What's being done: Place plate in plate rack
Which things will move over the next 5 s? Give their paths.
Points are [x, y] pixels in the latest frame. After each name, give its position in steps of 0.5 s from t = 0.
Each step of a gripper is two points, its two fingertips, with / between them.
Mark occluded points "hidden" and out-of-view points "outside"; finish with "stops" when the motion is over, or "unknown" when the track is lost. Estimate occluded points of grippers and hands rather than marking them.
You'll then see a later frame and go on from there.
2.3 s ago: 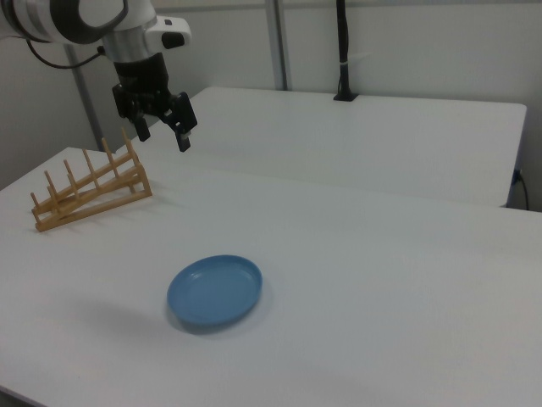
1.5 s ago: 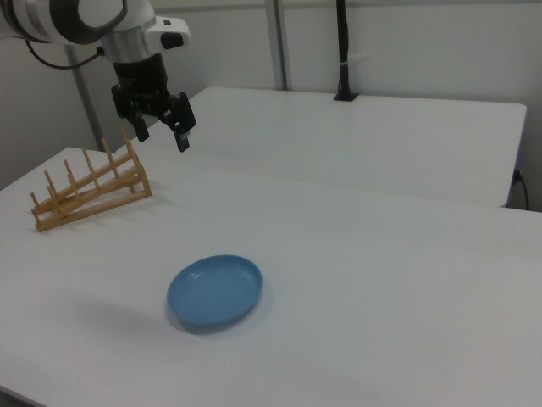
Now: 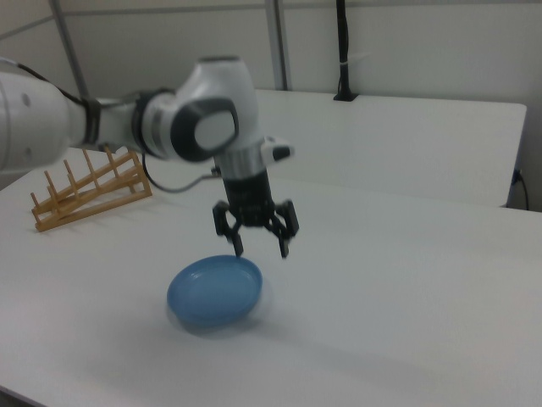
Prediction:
blue plate: [215, 291] [215, 291] [215, 291] [219, 283] [224, 273] [202, 199] [175, 118] [136, 100] [100, 85] [95, 96] [90, 107]
gripper: [285, 256]/[244, 255] [287, 300]/[251, 295] [273, 303]/[247, 295] [260, 300]/[254, 298] [263, 281]/[260, 281] [255, 185]/[254, 184] [200, 118]/[199, 118] [135, 79]/[134, 79] [108, 85]/[107, 85] [102, 97]/[102, 97] [96, 102]/[95, 102]

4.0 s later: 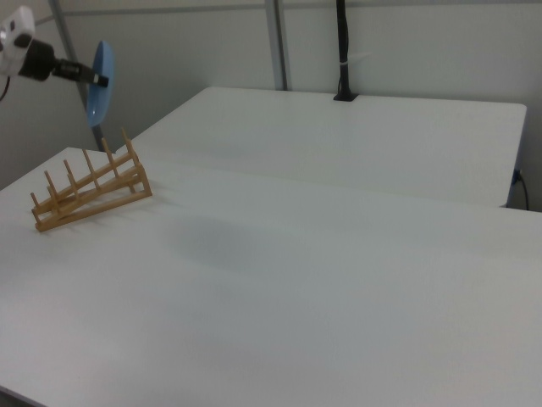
blue plate: [100, 84] [95, 95] [91, 106] [87, 116] [90, 119] [93, 126] [98, 139] [99, 148] stops
gripper: [109, 83]/[108, 83] [102, 96]/[102, 96] [97, 101]/[96, 101] [96, 114]/[95, 114] [99, 117]/[98, 117] [100, 120]/[99, 120] [102, 122]/[98, 123] [104, 119]/[89, 122] [106, 104]/[89, 102] [96, 99]/[82, 87] [113, 123]/[99, 110]

